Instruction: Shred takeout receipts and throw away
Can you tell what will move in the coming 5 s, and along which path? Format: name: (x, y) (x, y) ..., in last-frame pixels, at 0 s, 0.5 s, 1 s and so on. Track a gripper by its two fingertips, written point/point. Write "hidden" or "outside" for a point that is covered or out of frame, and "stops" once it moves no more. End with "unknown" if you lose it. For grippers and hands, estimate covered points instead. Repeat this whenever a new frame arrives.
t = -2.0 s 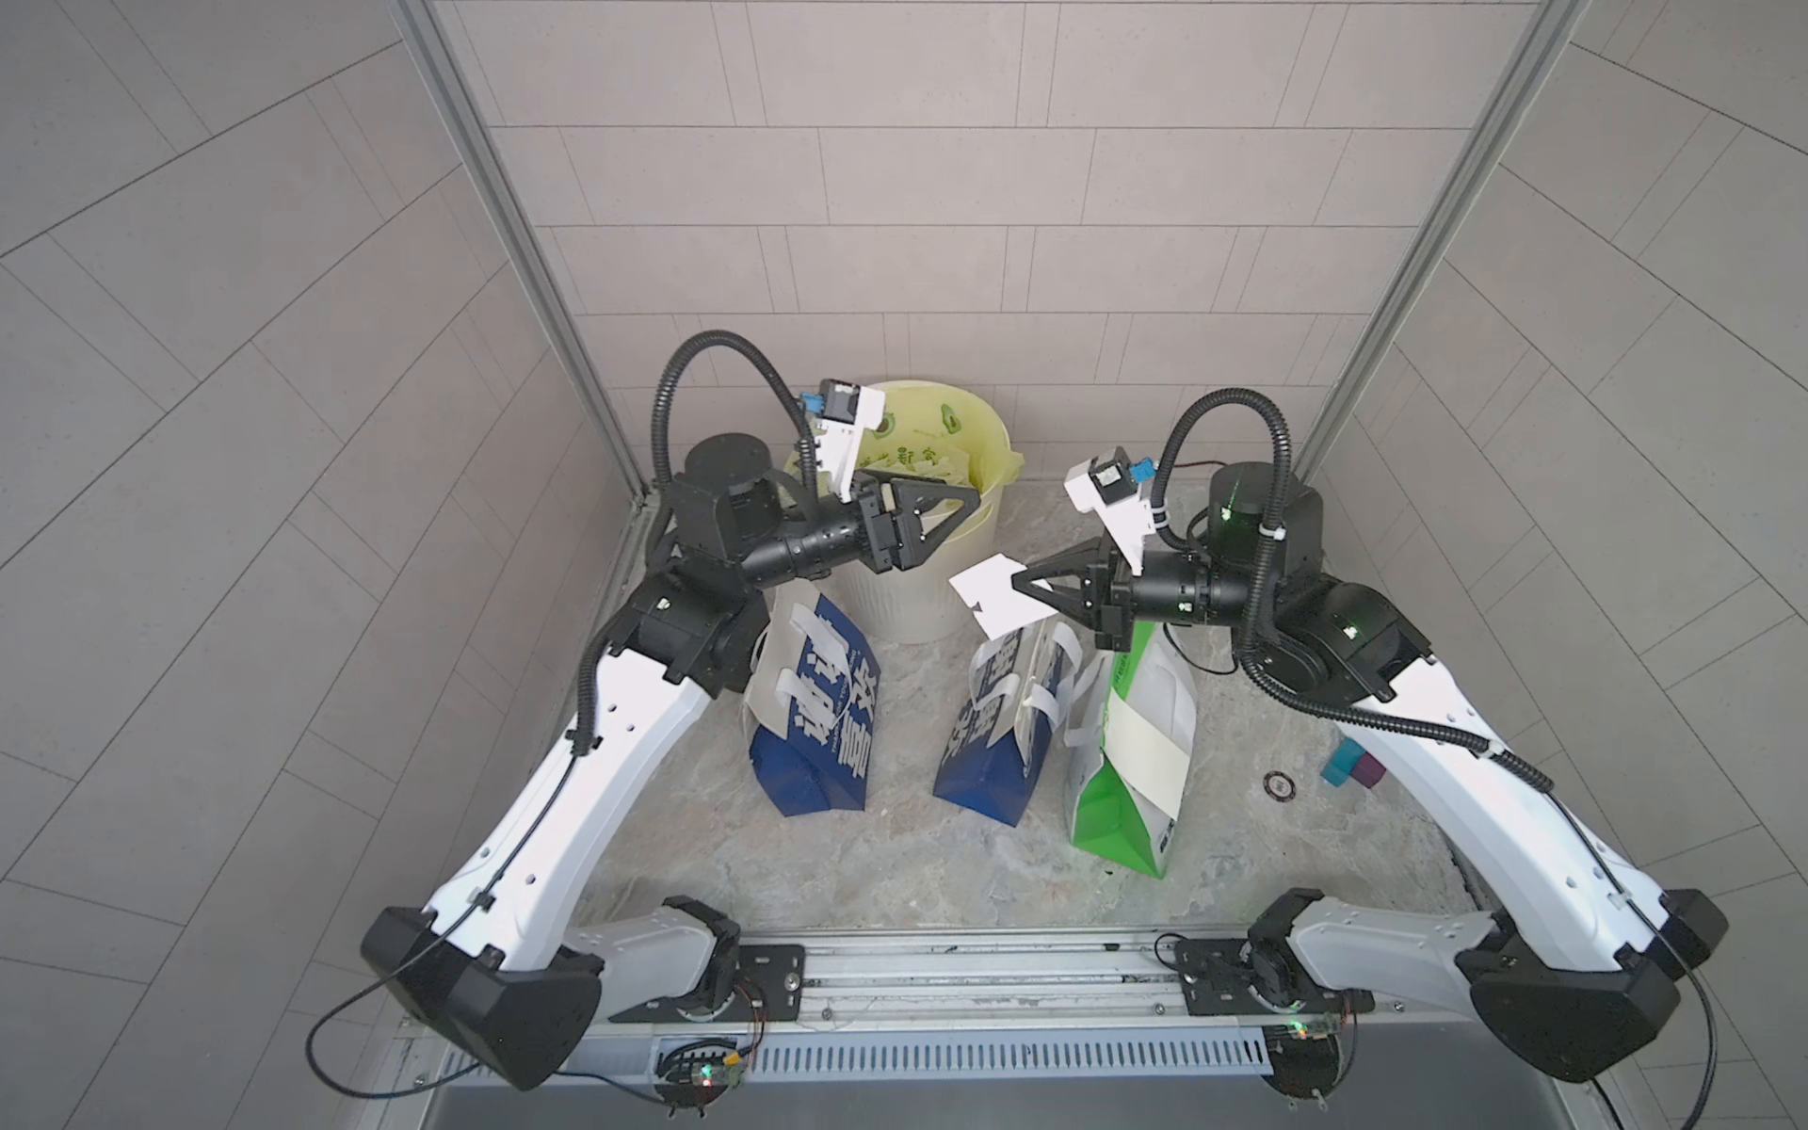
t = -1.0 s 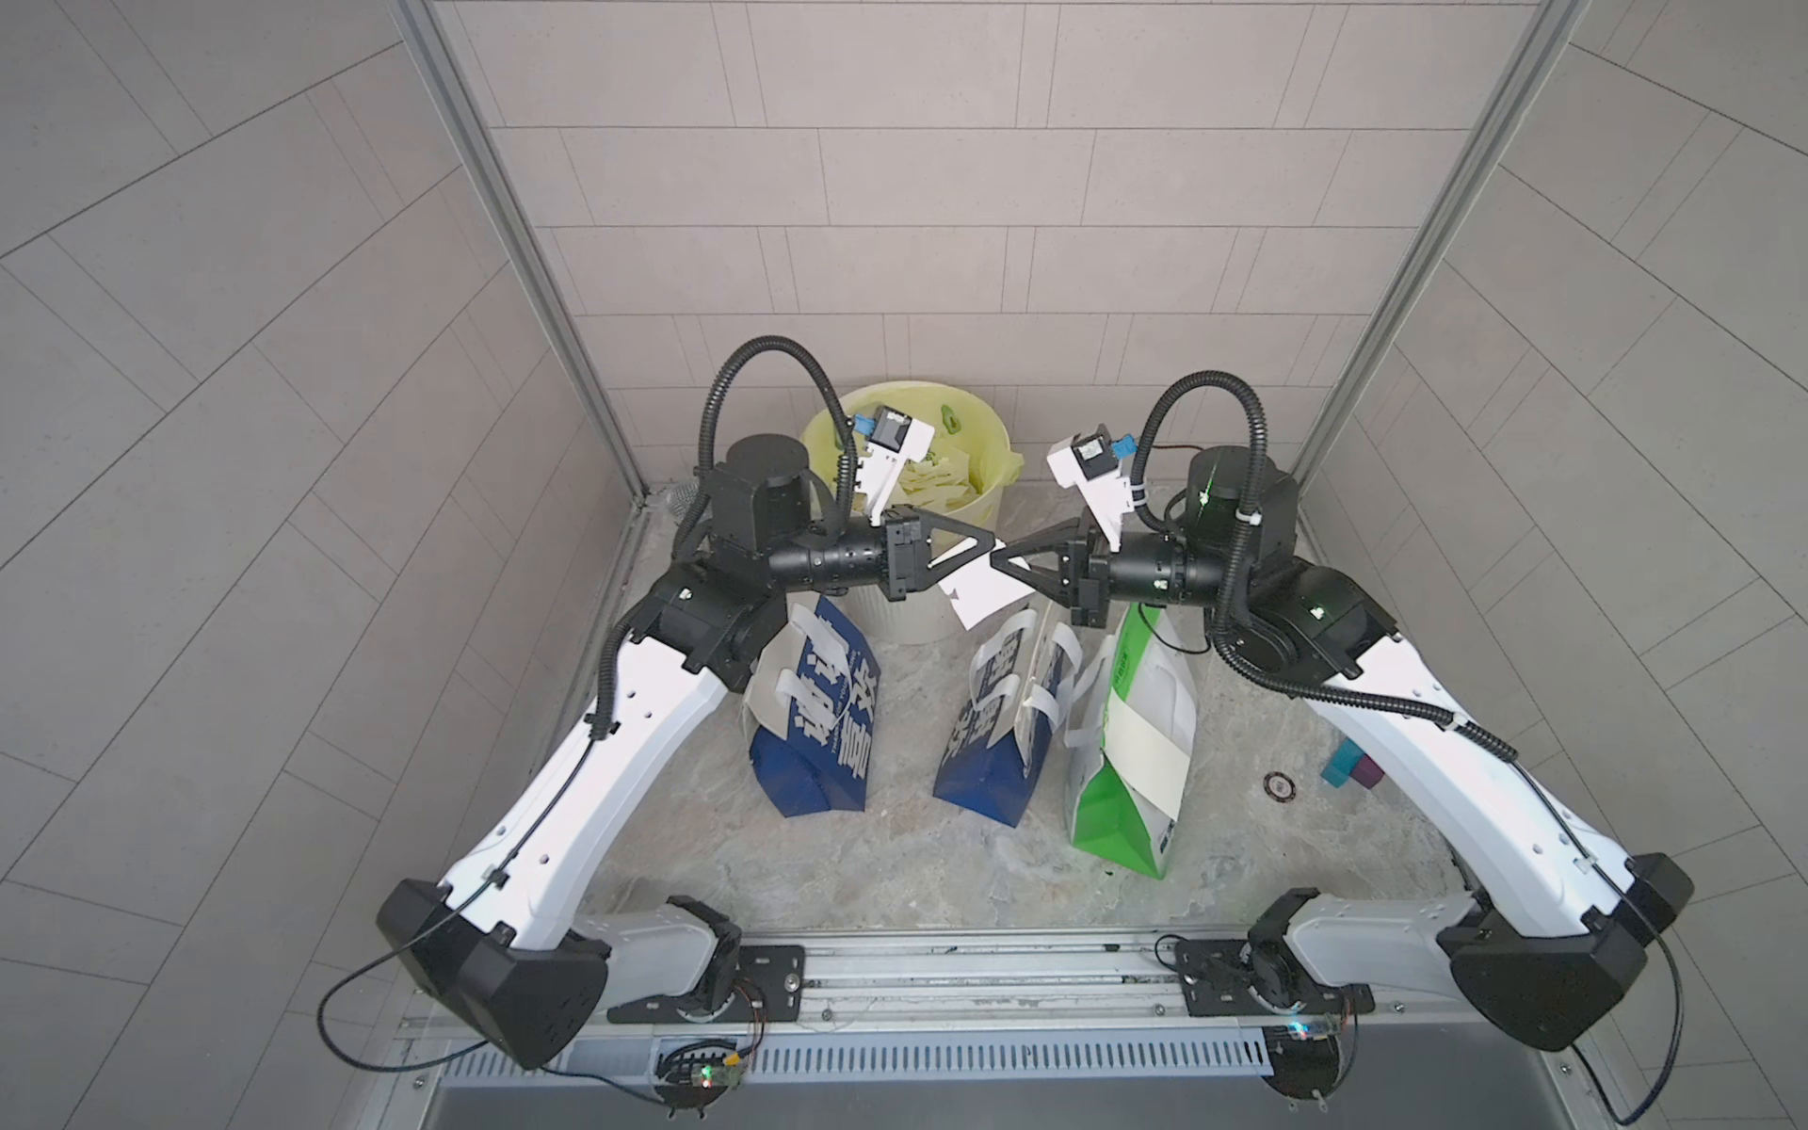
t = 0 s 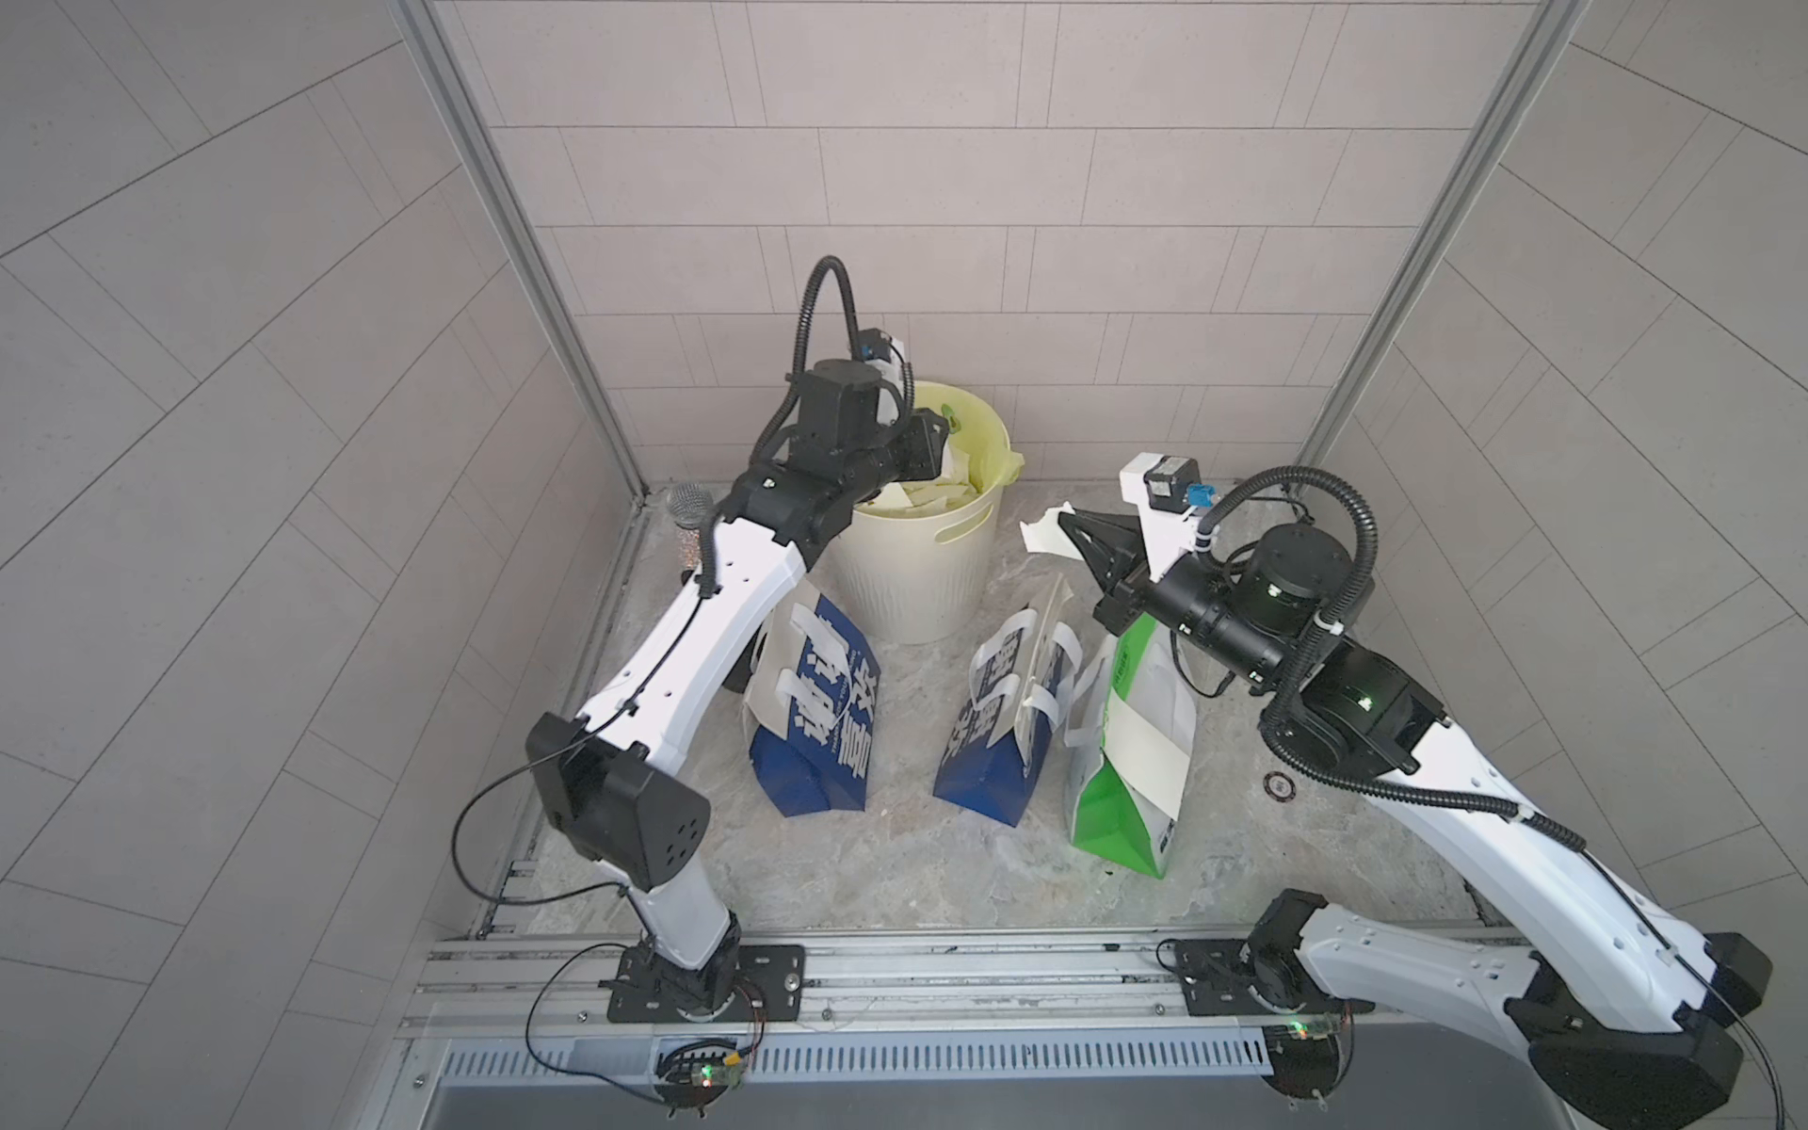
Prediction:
small white receipt: (1051, 531) (1021, 499) (950, 480) (907, 469) hidden hidden hidden hidden hidden hidden hidden
left gripper: (946, 427)/(944, 424) (927, 430)/(913, 419) (890, 440)/(872, 431) (881, 464)/(861, 455) (915, 510)/(893, 499) (958, 544)/(935, 531) (1044, 593)/(1023, 577) (1055, 616)/(1033, 597) (1036, 605)/(1017, 591) (1045, 599)/(1027, 584) (1136, 613)/(1114, 594)
right gripper: (1057, 517)/(1059, 514) (1026, 484)/(1029, 481) (948, 459)/(953, 456) (905, 440)/(914, 436) (915, 430)/(931, 425) (932, 412)/(954, 405) (1114, 490)/(1162, 473) (1181, 559)/(1234, 544) (1199, 581)/(1253, 570) (1210, 604)/(1263, 590) (1226, 616)/(1277, 605)

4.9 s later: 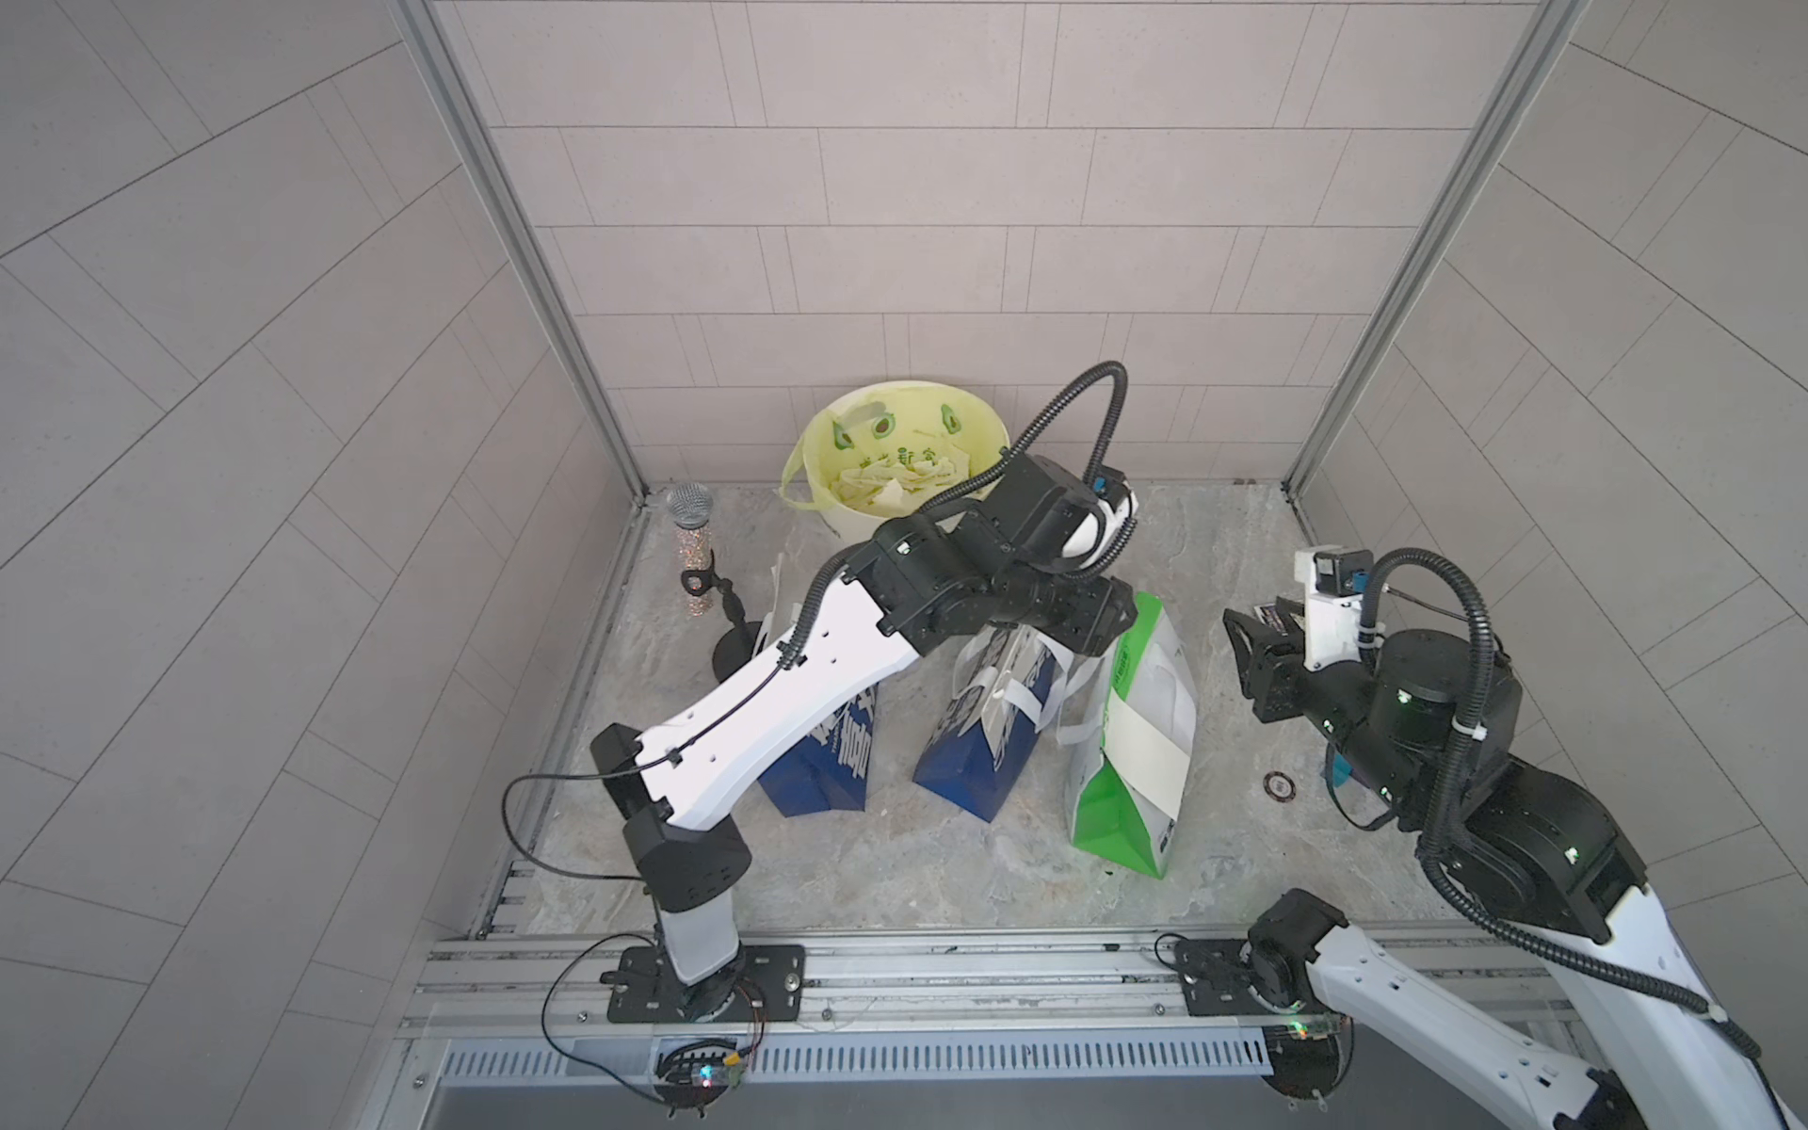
large white receipt: (1144, 751) (1144, 751) (1144, 751) (1140, 746) (1136, 720) (1172, 709) (1155, 684) (1167, 675) (1158, 685) (1146, 690) (1144, 692)
green and white bag: (1130, 737) (1130, 737) (1130, 737) (1130, 729) (1133, 686) (1155, 686) (1141, 650) (1147, 655) (1125, 651) stops
left gripper: (1136, 610)/(1113, 590) (1140, 626)/(1117, 607) (1139, 631)/(1120, 615) (1142, 633)/(1129, 621) (1144, 619)/(1141, 616) (1155, 610)/(1153, 607) (1155, 588)/(1153, 585) (1150, 590)/(1147, 588) (1139, 589)/(1136, 586) stops
right gripper: (1223, 613)/(1274, 602) (1235, 629)/(1288, 618) (1242, 633)/(1296, 622) (1226, 637)/(1278, 624) (1170, 701)/(1215, 681) (1164, 661)/(1192, 658) (1167, 678)/(1186, 675) (1167, 658)/(1186, 655) (1180, 681)/(1200, 676) (1176, 676)/(1195, 673) (1167, 690)/(1183, 687)

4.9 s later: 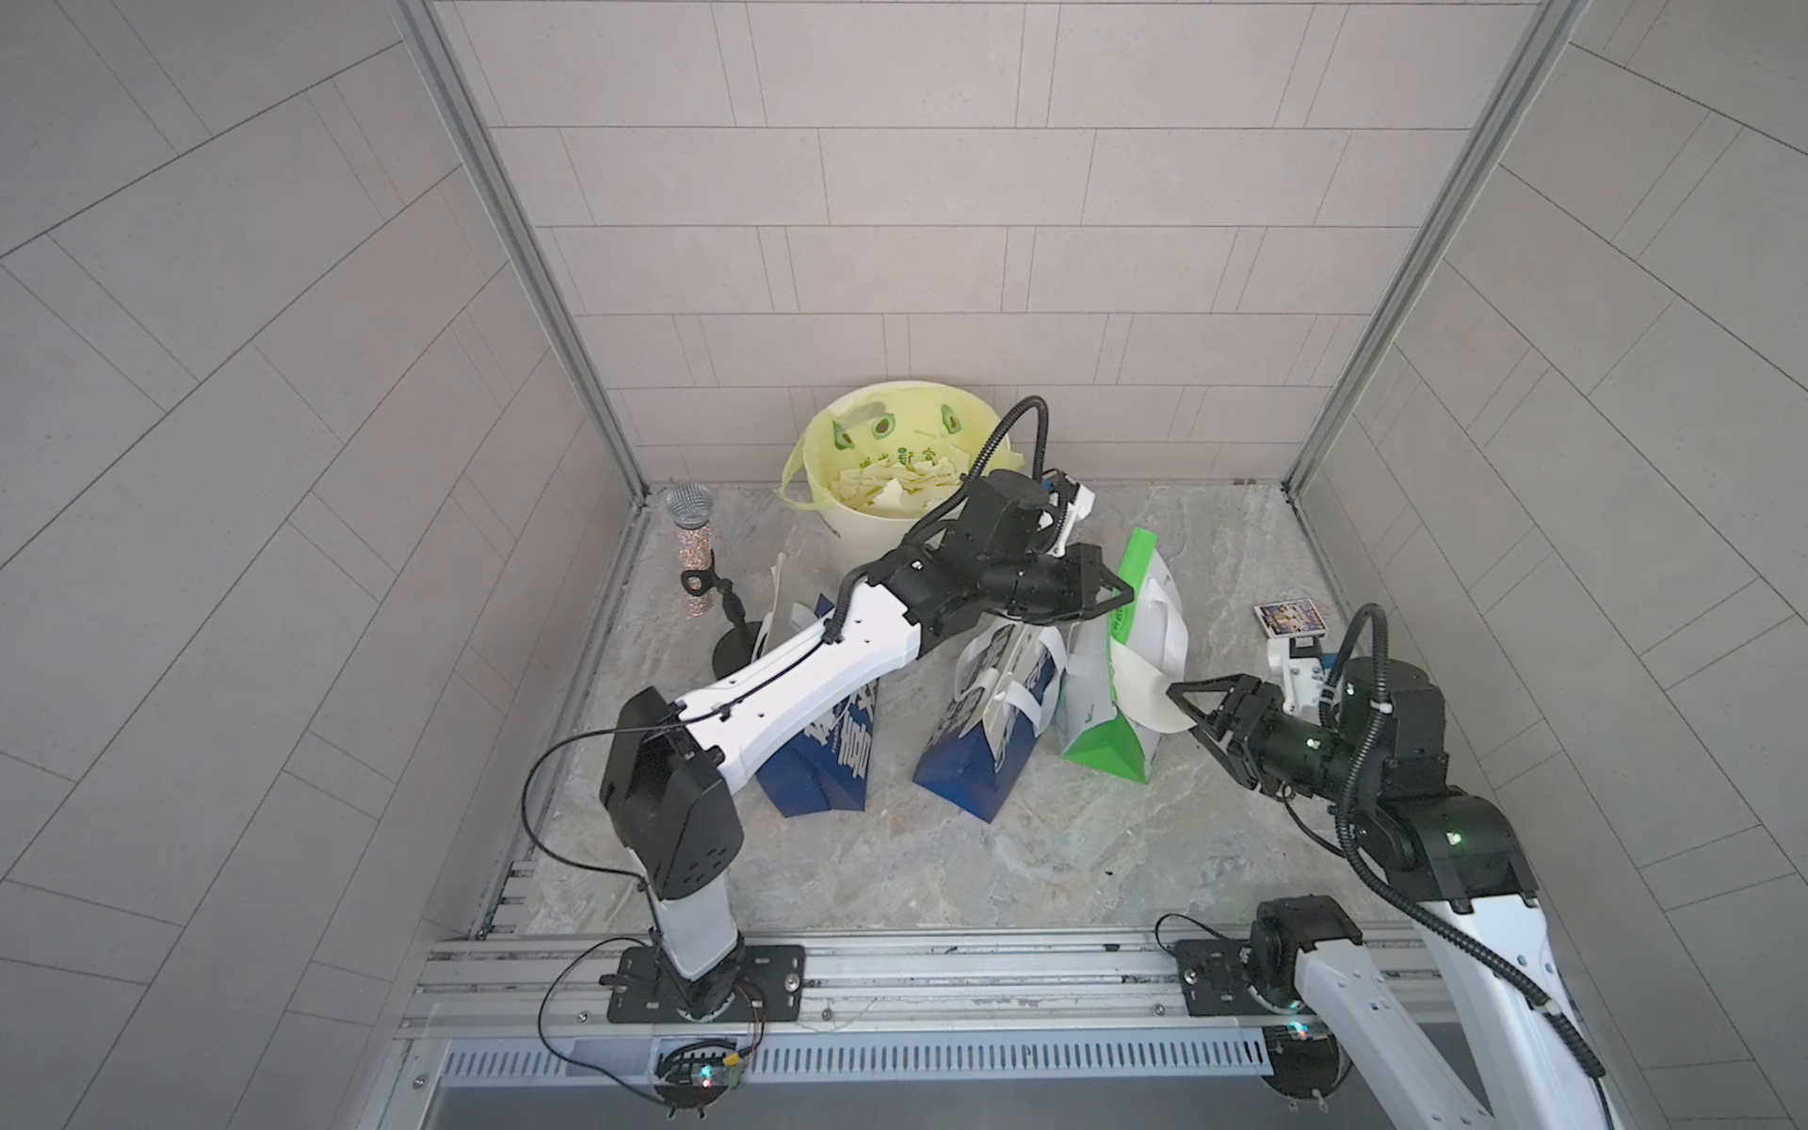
large white receipt: (1144, 692) (1142, 692) (1142, 693) (1143, 696) (1141, 698) (1152, 674) (1147, 653) (1151, 634) (1207, 619) (1193, 586) (1137, 538)
left gripper: (1136, 596)/(1133, 593) (1136, 596)/(1133, 593) (1136, 597)/(1133, 594) (1134, 601)/(1131, 598) (1130, 605)/(1127, 602) (1130, 607)/(1127, 604) (1127, 606)/(1123, 602) (1130, 603)/(1122, 593) (1136, 527)/(1111, 513) (1041, 459)/(1010, 449) (1034, 454)/(1005, 445)
right gripper: (1167, 689)/(1184, 686) (1167, 691)/(1182, 691) (1165, 694)/(1181, 699) (1163, 702)/(1178, 711) (1170, 705)/(1174, 707) (1185, 666)/(1190, 665) (1199, 637)/(1205, 631) (1220, 620)/(1227, 612) (1266, 617)/(1274, 609) (1245, 582)/(1253, 573) (1198, 526)/(1206, 518)

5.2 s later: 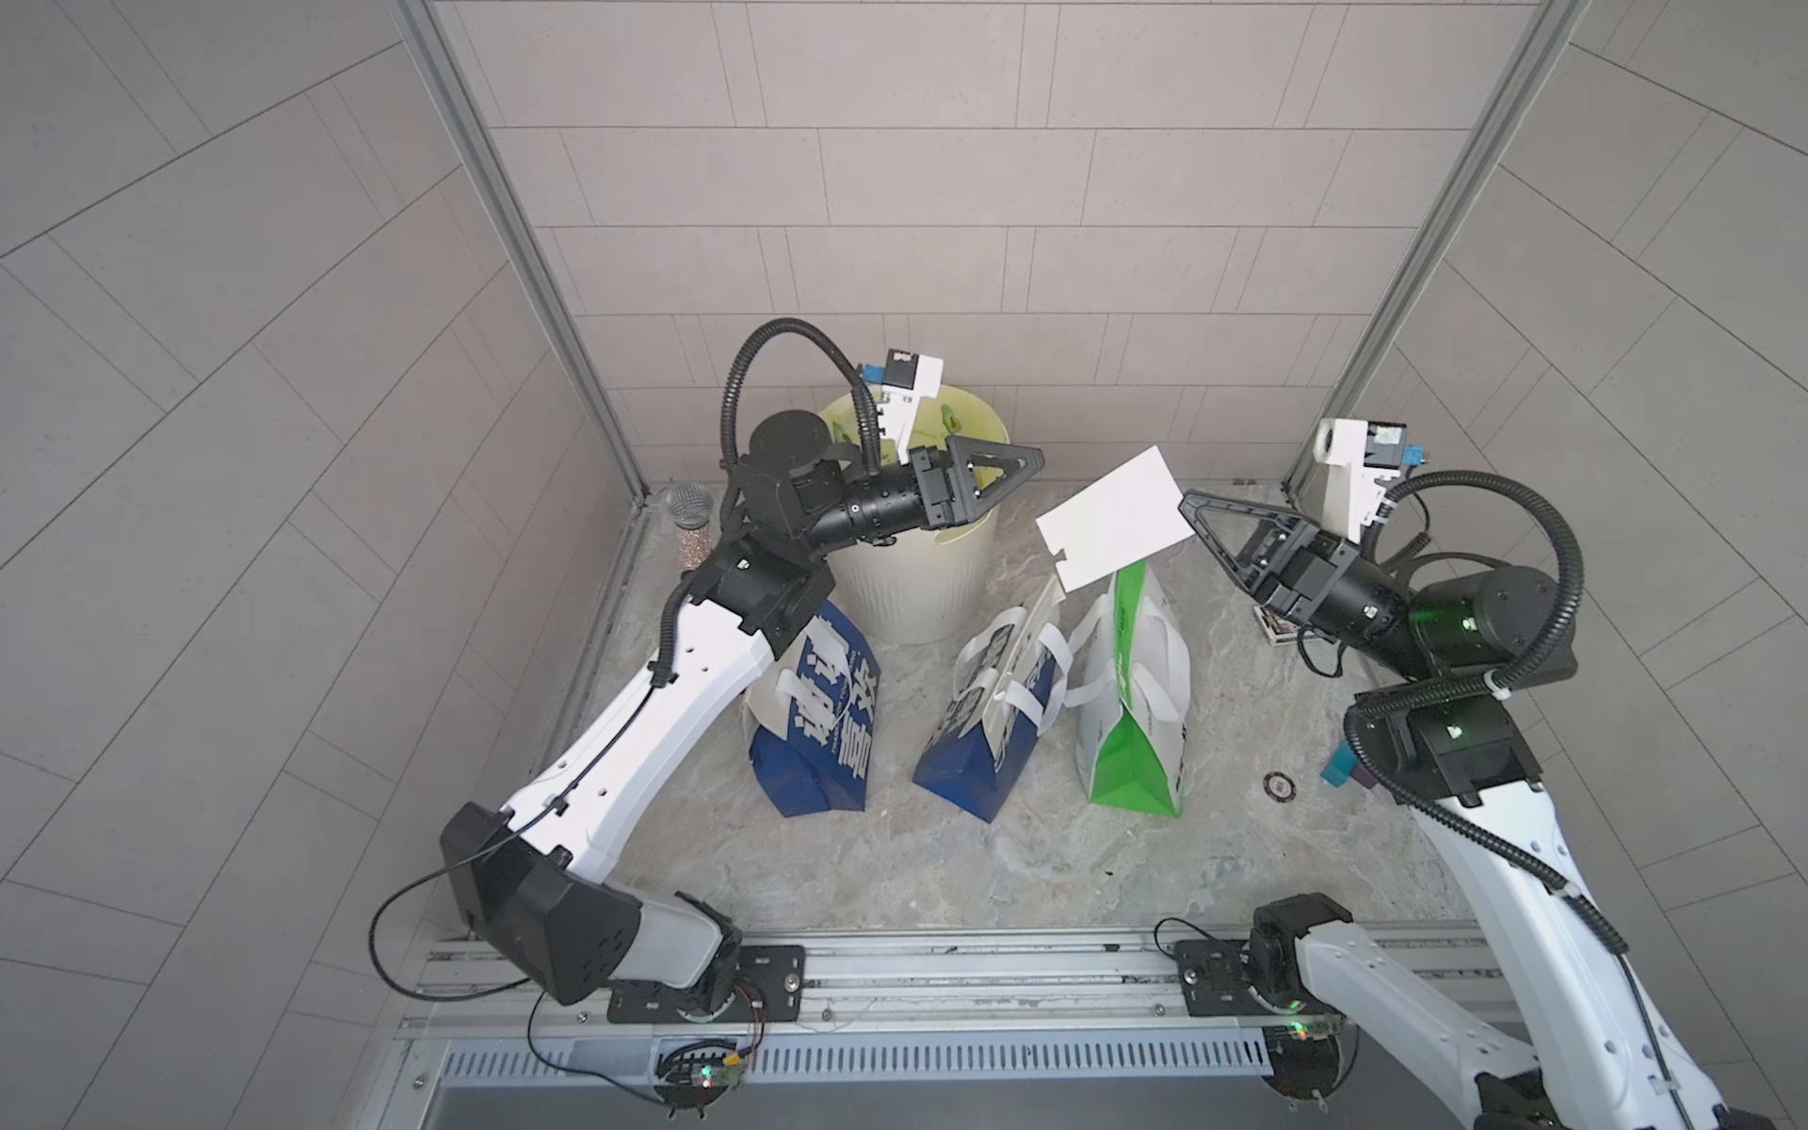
large white receipt: (1113, 517) (1086, 487) (1075, 495) (1037, 582) (1036, 659) (1041, 669) (1054, 668) (1059, 657) (1060, 639) (1105, 639) (1116, 610)
left gripper: (1042, 458)/(1014, 449) (1045, 458)/(1027, 452) (1045, 472)/(1038, 469) (1031, 557)/(1029, 554) (1043, 634)/(1040, 631) (1046, 645)/(1044, 642) (1048, 640)/(1045, 637) (1051, 622)/(1048, 619) (1059, 593)/(1056, 590) (1009, 537)/(1006, 535) (939, 428)/(935, 425)
right gripper: (1178, 503)/(1186, 494) (1161, 468)/(1169, 460) (1148, 502)/(1162, 492) (1117, 594)/(1144, 570) (1071, 643)/(1097, 608) (1061, 653)/(1084, 617) (1061, 645)/(1073, 621) (1063, 633)/(1066, 625) (1081, 632)/(1083, 626) (1103, 614)/(1106, 605) (1119, 581)/(1124, 576)

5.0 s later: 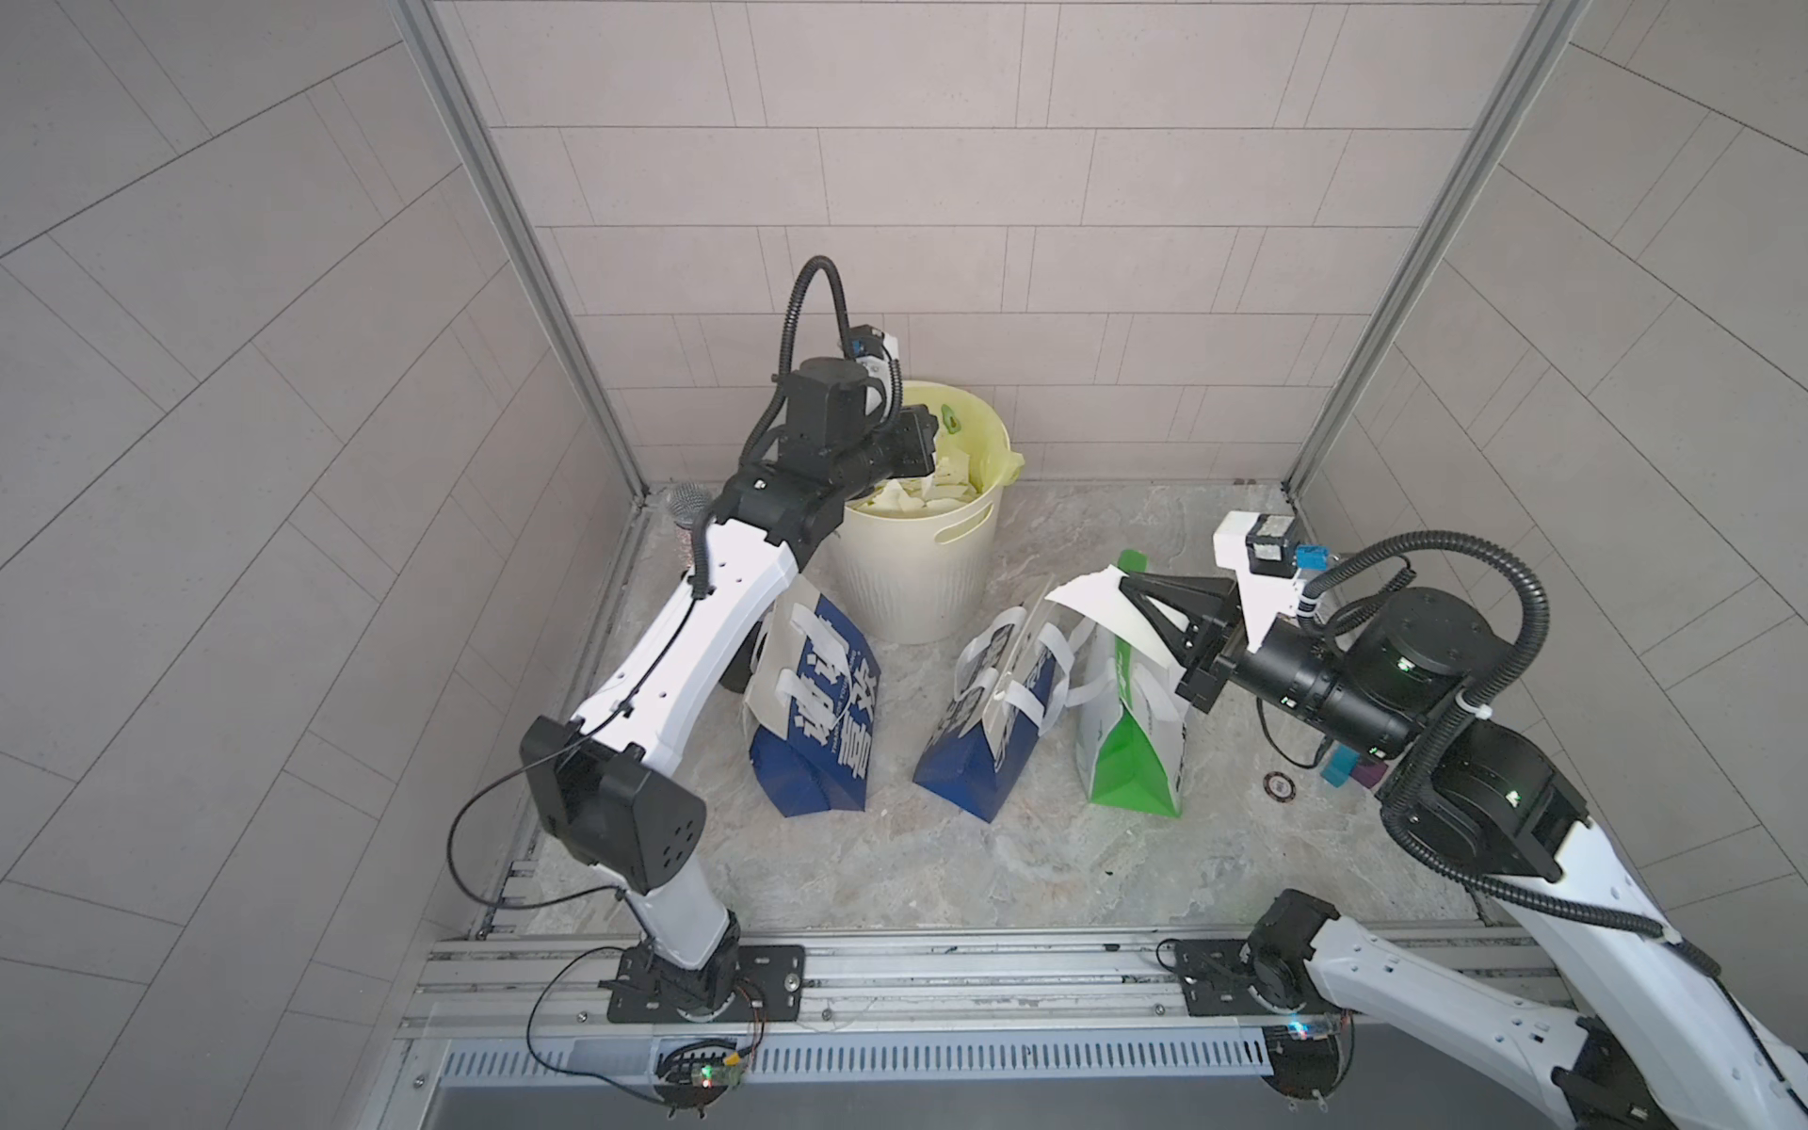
large white receipt: (1116, 610) (1111, 608) (1084, 609) (1059, 596) (1036, 584) (1031, 576) (1031, 576) (1024, 581) (1006, 593) (1011, 585) (1079, 571)
left gripper: (938, 427)/(935, 424) (950, 444)/(937, 438) (969, 440)/(940, 434) (992, 496)/(973, 489) (1011, 546)/(1003, 538) (1009, 548)/(1006, 545) (1009, 548)/(1006, 545) (1011, 545)/(1008, 542) (1017, 545)/(1014, 542) (1023, 534)/(1020, 531) (986, 492)/(983, 489)
right gripper: (1119, 582)/(1124, 576) (1111, 577)/(1116, 571) (1084, 577)/(1090, 571) (1057, 563)/(1063, 556) (1033, 550)/(1040, 540) (1029, 543)/(1046, 523) (1037, 545)/(1053, 526) (1032, 548)/(1042, 536) (1014, 557)/(1020, 548) (1020, 551)/(1025, 542) (1076, 540)/(1082, 531)

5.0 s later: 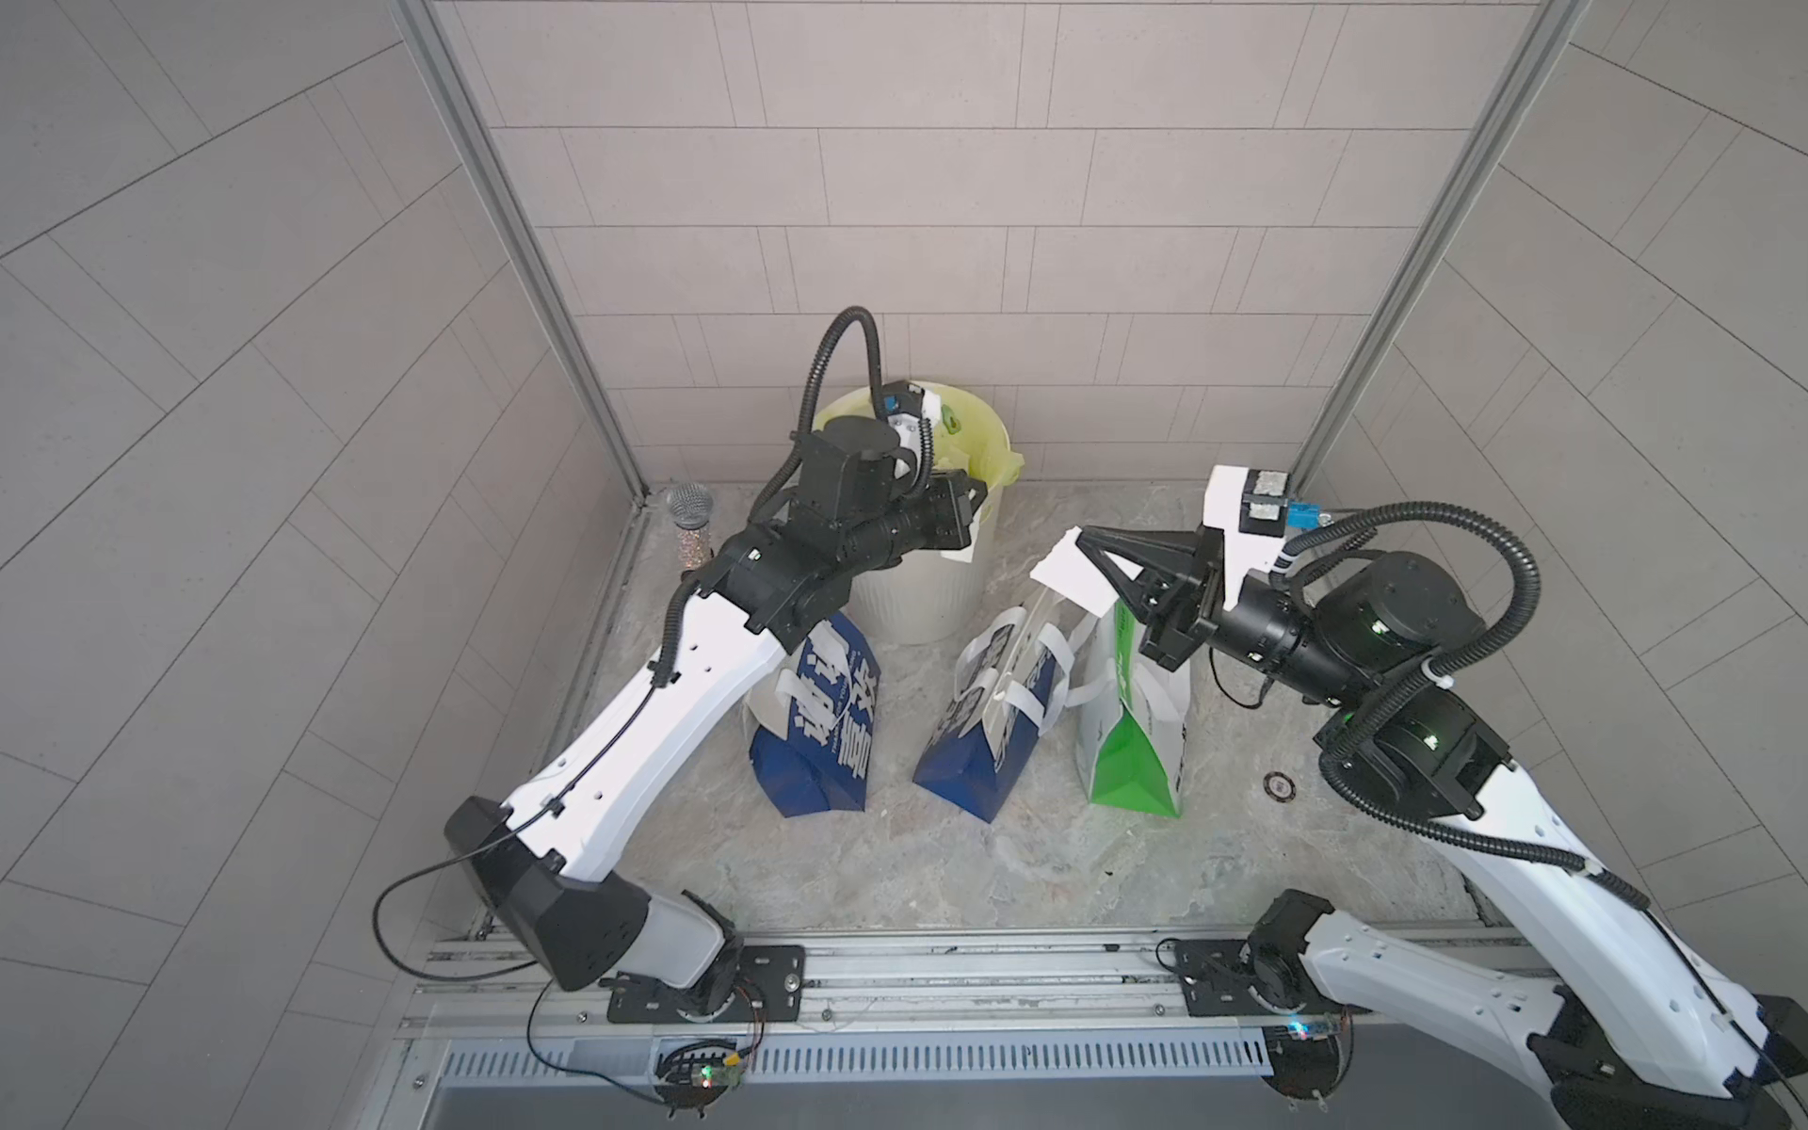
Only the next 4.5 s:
large white receipt: (1079, 571) (1101, 557) (1100, 551) (1082, 551) (1057, 542) (1023, 516) (971, 467) (925, 489) (898, 494) (898, 494)
left gripper: (986, 492)/(983, 489) (968, 463)/(959, 458) (968, 472)/(948, 461) (980, 507)/(947, 486) (1000, 539)/(976, 515) (1000, 525)/(995, 519) (962, 469)/(958, 466) (947, 453)/(936, 447) (877, 483)/(850, 475) (664, 638)/(624, 633)
right gripper: (1076, 540)/(1082, 531) (1099, 523)/(1106, 515) (1097, 516)/(1104, 508) (1079, 515)/(1085, 506) (1054, 505)/(1060, 496) (1039, 490)/(1053, 477) (1081, 500)/(1120, 483) (1144, 534)/(1196, 522) (1224, 544)/(1281, 549) (1243, 621)/(1288, 621)

